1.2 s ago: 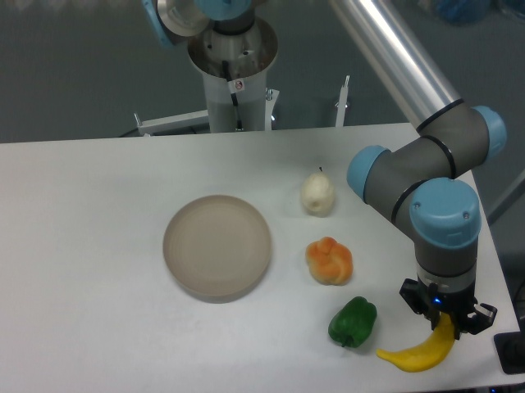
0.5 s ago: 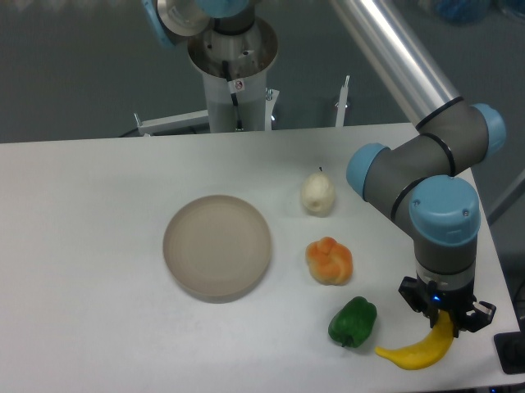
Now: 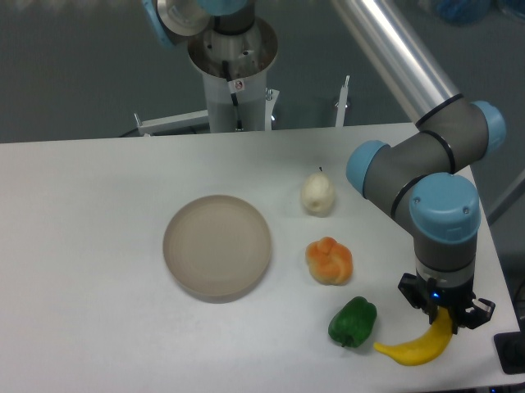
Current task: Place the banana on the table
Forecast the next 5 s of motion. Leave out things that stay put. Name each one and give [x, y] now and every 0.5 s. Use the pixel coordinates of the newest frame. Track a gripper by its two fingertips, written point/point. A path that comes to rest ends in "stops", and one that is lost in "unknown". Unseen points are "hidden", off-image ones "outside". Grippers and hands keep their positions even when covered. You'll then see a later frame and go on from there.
yellow banana: [420, 346] [426, 283] [421, 225] [406, 211] [394, 222] [387, 228] stops
gripper: [459, 330]/[436, 321] [462, 277]/[441, 267] [462, 213]/[446, 202] [424, 198]/[410, 188] [415, 211]/[399, 203] [412, 220]/[397, 212] [411, 221]/[396, 212] [417, 223]/[395, 210] [439, 229]/[400, 208] [455, 251]/[411, 229] [463, 256]/[418, 233]

